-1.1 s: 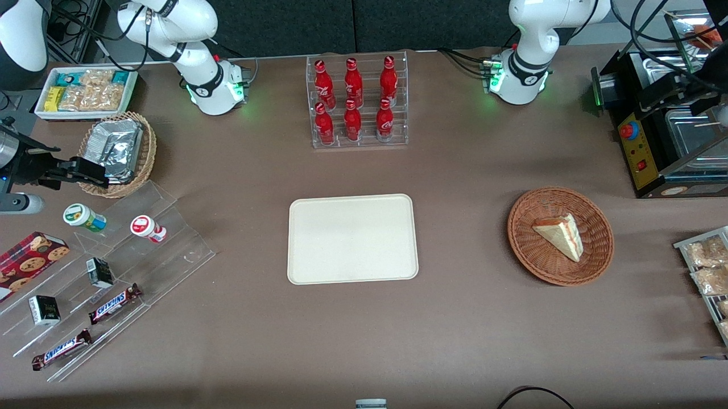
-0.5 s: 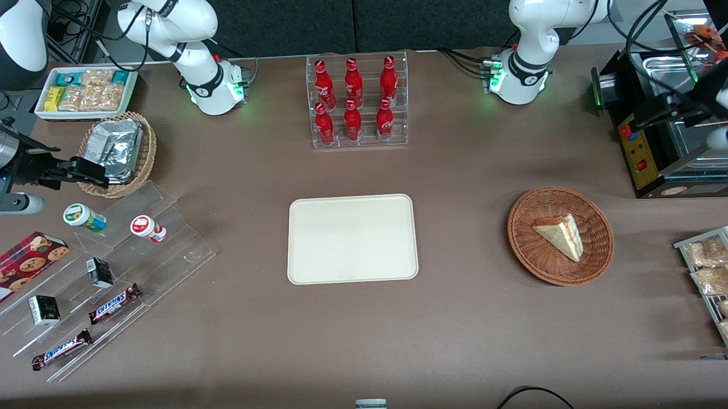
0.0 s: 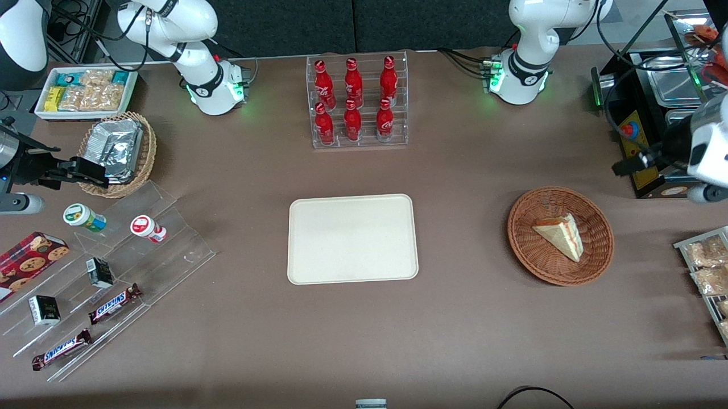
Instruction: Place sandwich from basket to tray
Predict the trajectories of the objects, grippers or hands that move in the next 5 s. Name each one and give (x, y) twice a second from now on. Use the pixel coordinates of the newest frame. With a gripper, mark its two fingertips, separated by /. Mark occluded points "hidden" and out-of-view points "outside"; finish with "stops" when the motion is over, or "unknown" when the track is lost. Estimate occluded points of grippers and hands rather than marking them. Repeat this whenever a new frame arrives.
triangular sandwich: (562, 235) (562, 235) (562, 235) (562, 235) (562, 235) (562, 235) (563, 234) (563, 228) (505, 227) (448, 227) (396, 228)
gripper: (616, 170)/(657, 152) (593, 209)/(621, 186) (574, 224)/(593, 200) (570, 226)/(587, 203) (562, 231)/(578, 209) (557, 236)/(572, 215) (557, 236)/(565, 225) (564, 218)/(569, 213) (517, 198)/(524, 193) (439, 193)/(448, 191) (389, 206)/(395, 204)

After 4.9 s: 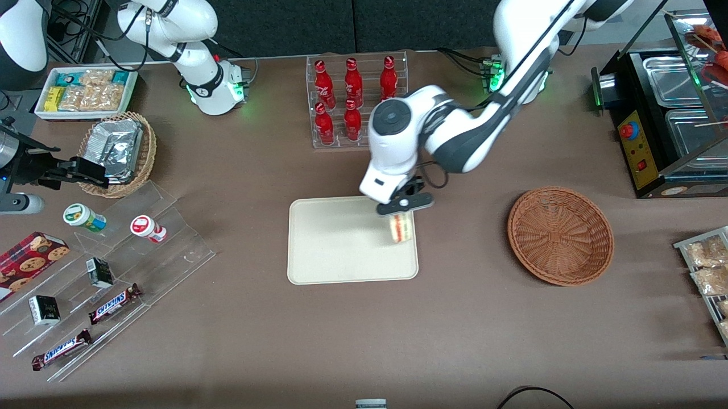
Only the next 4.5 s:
triangular sandwich: (399, 227) (376, 233) (372, 238) (373, 239) (373, 237) stops
gripper: (394, 204)/(401, 202) (373, 211)/(378, 210) (370, 219)/(375, 218) (367, 221)/(379, 219) (357, 225)/(389, 219) (397, 212)/(432, 197) (464, 189)/(503, 165) (568, 161)/(614, 140) (677, 123)/outside (679, 122)/outside

